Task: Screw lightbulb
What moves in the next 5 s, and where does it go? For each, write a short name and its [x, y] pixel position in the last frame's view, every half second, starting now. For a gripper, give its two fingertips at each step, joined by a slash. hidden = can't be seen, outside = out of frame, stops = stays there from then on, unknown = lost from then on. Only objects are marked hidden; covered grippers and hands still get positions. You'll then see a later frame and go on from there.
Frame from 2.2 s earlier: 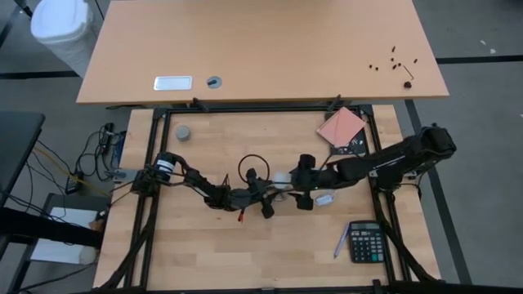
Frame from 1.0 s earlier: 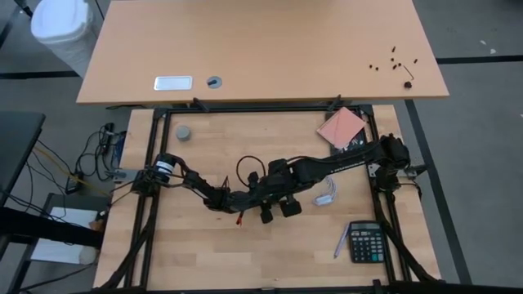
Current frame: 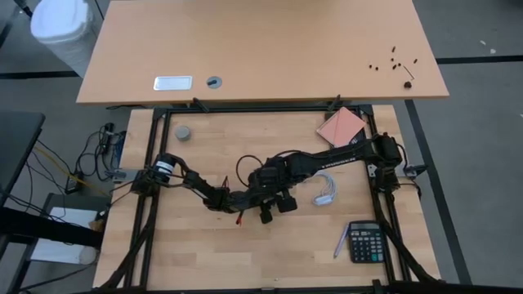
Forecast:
robot's right gripper: [278, 200]/[274, 181] [280, 198]/[276, 181] [279, 196]/[277, 182] [274, 192]/[278, 179] [271, 192]/[277, 179] [270, 195]/[276, 177] [272, 192]/[276, 172] [287, 199]/[286, 177] [290, 194]/[291, 174] [281, 201]/[280, 182] [271, 206]/[270, 187]

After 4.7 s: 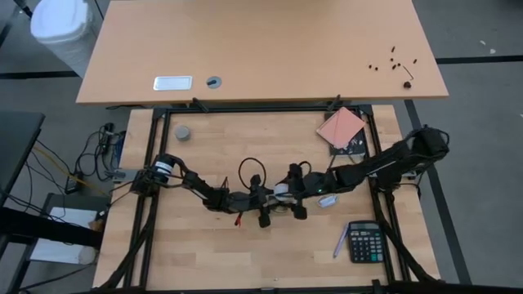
white lightbulb: [283, 192] [282, 194] [283, 194] [283, 193] [283, 192] [283, 191] [283, 187] [283, 184] [283, 180] [284, 183] [285, 186]
robot's left gripper: [281, 193]/[283, 203] [281, 194]/[283, 203] [281, 194]/[283, 203] [281, 195]/[283, 204] [281, 195]/[283, 204] [280, 192]/[283, 201] [280, 189]/[283, 198] [278, 186]/[282, 194] [278, 183]/[282, 192] [279, 185]/[283, 194] [279, 188]/[283, 196]
robot's right gripper: [277, 205]/[276, 186] [271, 205]/[270, 188] [275, 204]/[274, 188] [277, 203]/[275, 186] [275, 203]/[274, 187] [275, 199]/[275, 183] [273, 194]/[275, 179] [273, 189]/[277, 175] [272, 183]/[277, 170] [274, 196]/[276, 177] [285, 197]/[286, 176]

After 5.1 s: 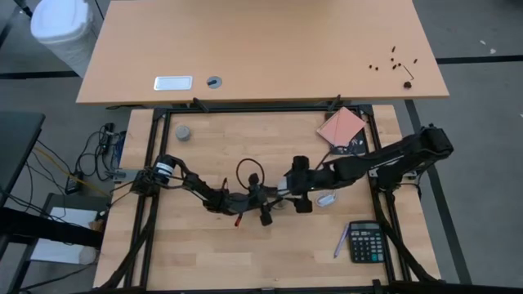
robot's right gripper: [285, 199]/[284, 176] [284, 204]/[279, 183] [285, 202]/[278, 183] [285, 199]/[280, 185] [281, 201]/[281, 185] [277, 198]/[282, 185] [274, 196]/[282, 183] [276, 195]/[283, 179] [290, 197]/[291, 178] [296, 204]/[294, 186] [286, 211]/[285, 194]

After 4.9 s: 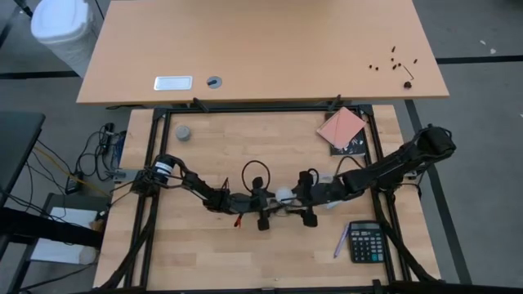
robot's right gripper: [288, 211]/[287, 194] [276, 210]/[275, 192] [282, 212]/[281, 197] [289, 208]/[289, 194] [289, 208]/[289, 193] [288, 207]/[288, 193] [288, 207]/[288, 193] [292, 207]/[292, 192] [301, 207]/[299, 190] [300, 211]/[295, 190] [293, 214]/[284, 194]

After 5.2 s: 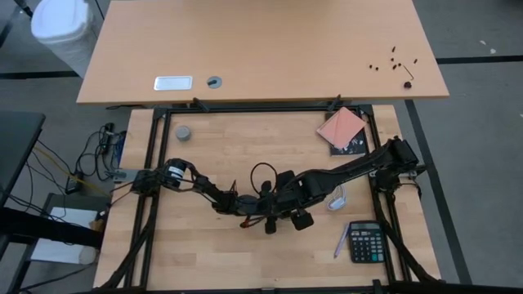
robot's right gripper: [291, 214]/[283, 193] [288, 210]/[285, 191] [289, 210]/[288, 194] [285, 207]/[290, 192] [282, 206]/[290, 192] [285, 207]/[287, 191] [286, 210]/[287, 192] [286, 213]/[286, 191] [302, 207]/[297, 185] [305, 208]/[301, 186] [294, 215]/[291, 194]

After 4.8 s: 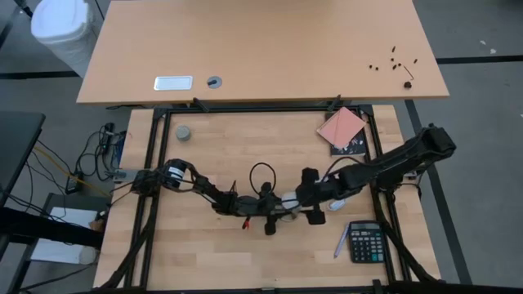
robot's right gripper: [299, 212]/[297, 191] [284, 216]/[282, 195] [280, 214]/[279, 195] [280, 212]/[279, 194] [280, 211]/[279, 194] [280, 208]/[280, 193] [280, 208]/[282, 194] [279, 202]/[283, 188] [270, 199]/[276, 185] [272, 201]/[278, 187] [276, 209]/[282, 187]

